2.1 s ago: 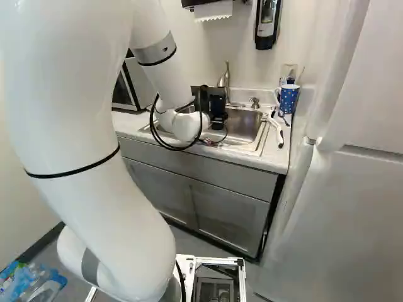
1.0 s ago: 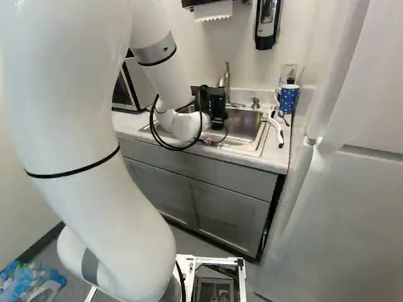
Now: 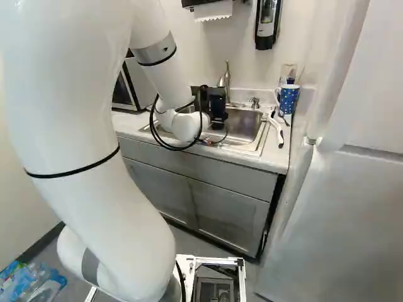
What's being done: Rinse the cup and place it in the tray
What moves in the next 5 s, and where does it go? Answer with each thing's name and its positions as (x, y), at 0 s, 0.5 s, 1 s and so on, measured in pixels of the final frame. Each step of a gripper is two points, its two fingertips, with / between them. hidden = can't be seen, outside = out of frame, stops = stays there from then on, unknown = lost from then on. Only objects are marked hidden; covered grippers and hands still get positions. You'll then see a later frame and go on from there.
dark blue cup: (217, 113) (215, 113) (206, 110) (198, 106) (189, 100) (181, 94) (175, 88) stops
black robot gripper: (211, 113)/(225, 115) (209, 113)/(224, 115) (200, 109)/(214, 111) (191, 105)/(205, 107) (183, 99)/(197, 101) (175, 93)/(190, 94) (169, 88)/(184, 89) (167, 86)/(181, 87) (167, 85)/(180, 89) (168, 83)/(179, 92) (168, 82)/(178, 94)

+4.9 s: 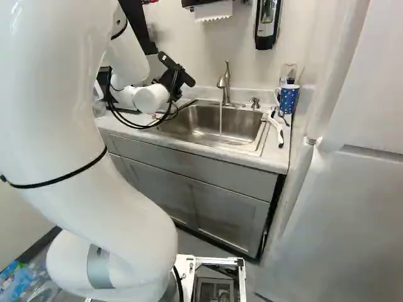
black robot gripper: (168, 82)/(178, 94) (170, 81)/(176, 95) (172, 81)/(175, 96) (174, 81)/(173, 96) (176, 82)/(170, 96) (178, 83)/(169, 96) (178, 83)/(168, 96) (177, 82)/(169, 96) (175, 81)/(171, 96) (173, 81)/(174, 96) (171, 81)/(175, 95)

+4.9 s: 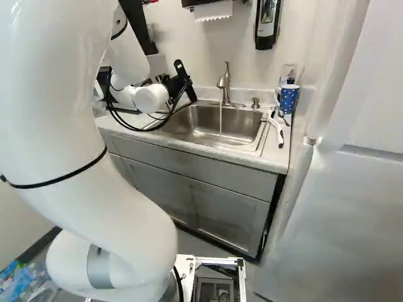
black robot gripper: (171, 81)/(175, 96) (169, 82)/(177, 94) (168, 83)/(179, 93) (167, 84)/(180, 91) (167, 85)/(181, 88) (167, 86)/(181, 86) (165, 85)/(180, 85) (164, 87)/(179, 87) (164, 91)/(178, 91) (164, 94)/(178, 94) (160, 93)/(183, 94)

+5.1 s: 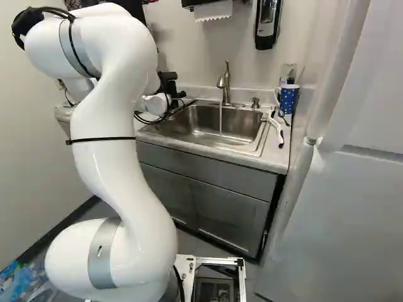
black robot gripper: (159, 93)/(184, 94) (158, 90)/(184, 90) (158, 86)/(184, 86) (157, 82)/(184, 82) (160, 76)/(187, 76) (166, 70)/(194, 71) (174, 65)/(202, 66) (181, 61)/(210, 62) (190, 56)/(218, 58) (198, 54)/(227, 55) (202, 54)/(230, 55)

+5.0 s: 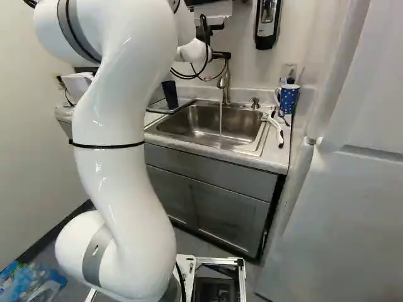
black robot gripper: (202, 54)/(230, 55) (201, 57)/(229, 58) (199, 58)/(227, 59) (197, 59)/(225, 60) (197, 56)/(226, 58) (197, 54)/(227, 56) (198, 61)/(230, 63) (200, 73)/(232, 76) (199, 90)/(230, 93) (197, 100)/(227, 103) (198, 94)/(228, 97)

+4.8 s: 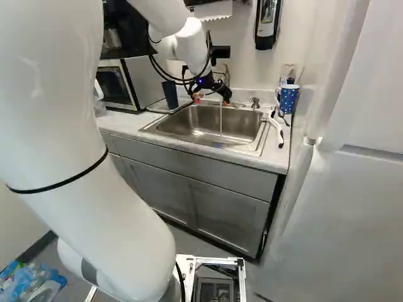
black robot gripper: (197, 101)/(227, 104) (199, 85)/(231, 88) (201, 69)/(235, 71) (202, 55)/(237, 57) (199, 51)/(231, 53) (197, 52)/(228, 53) (199, 53)/(227, 55) (198, 59)/(227, 60) (198, 60)/(227, 62) (199, 61)/(228, 63) (201, 61)/(231, 63)

